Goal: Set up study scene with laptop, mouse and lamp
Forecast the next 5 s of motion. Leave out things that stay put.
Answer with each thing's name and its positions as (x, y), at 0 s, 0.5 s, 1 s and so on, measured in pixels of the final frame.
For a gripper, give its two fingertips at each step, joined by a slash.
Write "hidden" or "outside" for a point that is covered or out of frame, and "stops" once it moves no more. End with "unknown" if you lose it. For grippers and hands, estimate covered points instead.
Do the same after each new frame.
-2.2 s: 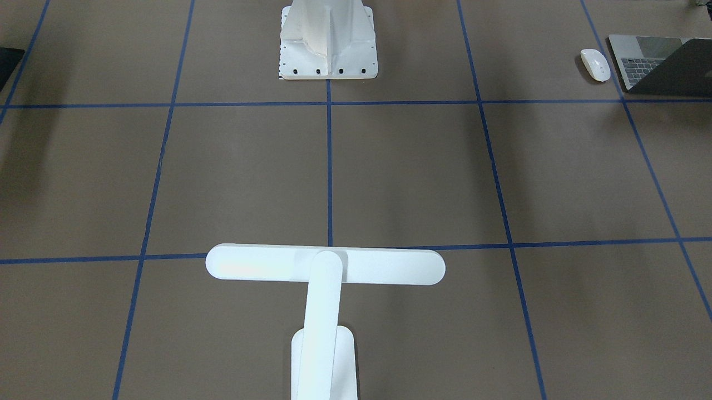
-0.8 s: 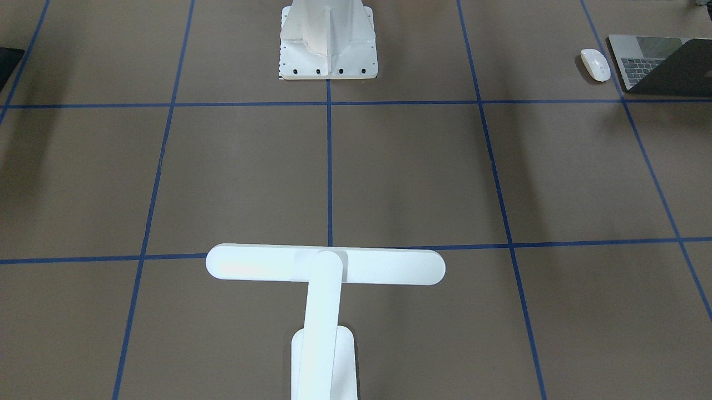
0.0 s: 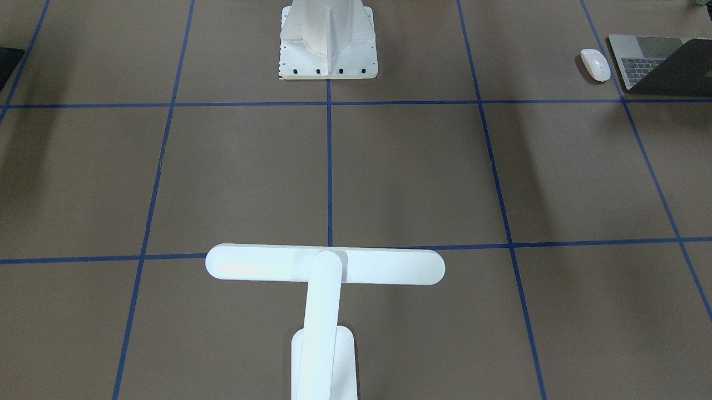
gray laptop: (669, 66) (669, 66) (669, 66) (669, 66) (672, 71) (676, 78) (681, 94) (686, 117) (663, 138) (623, 159) (561, 176)
robot's left gripper: outside outside outside outside outside outside outside outside outside outside (587, 161)/(588, 164)

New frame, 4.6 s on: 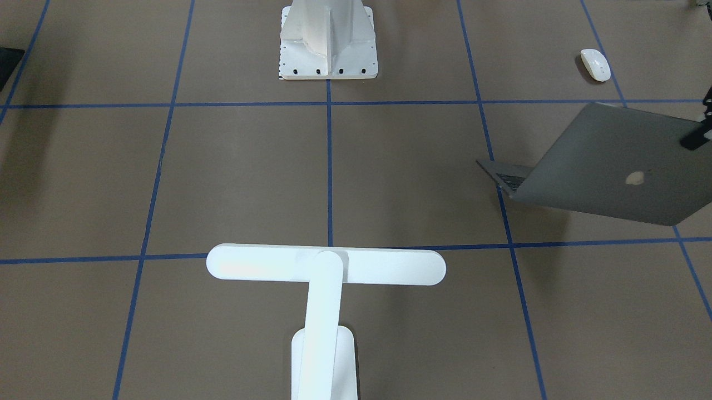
gray laptop: (612, 164) (540, 181) (483, 197) (452, 213) (421, 229) (408, 237) stops
robot's left gripper: (684, 144)/(686, 146) (554, 165)/(555, 168) (471, 181)/(471, 183) (430, 209)/(431, 211) (419, 242)/(420, 244) (423, 249)/(423, 251) (425, 233)/(429, 263) (490, 195)/(493, 240) (618, 164)/(608, 192) (704, 146)/(676, 158) outside

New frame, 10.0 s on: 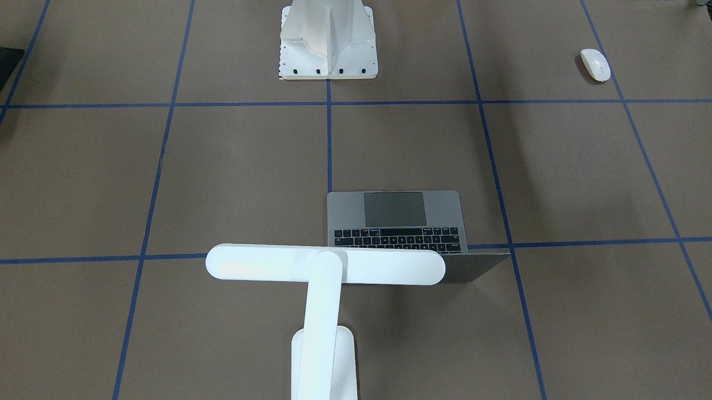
black mouse pad: (7, 63) (7, 63) (8, 70) (11, 88) (24, 120) (39, 158) (72, 188) (150, 196) (229, 205) (251, 212) (259, 218)
robot's right gripper: outside outside outside outside outside (21, 160)/(21, 160) (112, 175)/(112, 175) (192, 182)/(192, 182) (239, 184)/(239, 184) (244, 219)/(244, 219) (260, 235)/(260, 235)

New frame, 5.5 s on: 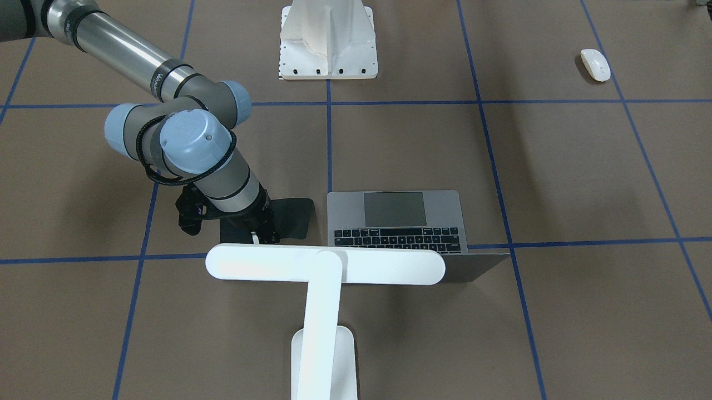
robot's left gripper: outside outside outside outside outside outside/(700, 82) (695, 76)/(660, 75) (663, 62)/(630, 62) (643, 59)/(613, 60) (609, 58)/(580, 62) (612, 51)/(582, 54)
robot's right gripper: (276, 242)/(276, 242) (275, 245)/(275, 244) (274, 253)/(273, 221) (226, 237)/(214, 203) (139, 209)/(105, 190) (15, 176)/outside outside stops

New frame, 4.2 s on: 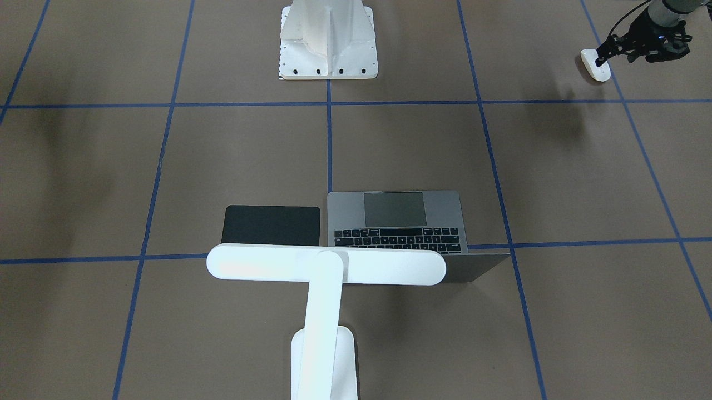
white computer mouse: (595, 64) (595, 64) (595, 64) (595, 64) (595, 64) (595, 62) (594, 53) (593, 45) (579, 48) (538, 70) (474, 98)
robot's left gripper: (628, 61)/(598, 64) (609, 53)/(579, 57) (613, 52)/(583, 55) (610, 56)/(580, 58) (608, 58)/(581, 60) (600, 61)/(581, 62) (607, 51)/(589, 51) (604, 36)/(586, 35) (586, 38)/(567, 36) (543, 66)/(523, 63) (491, 92)/(470, 89)

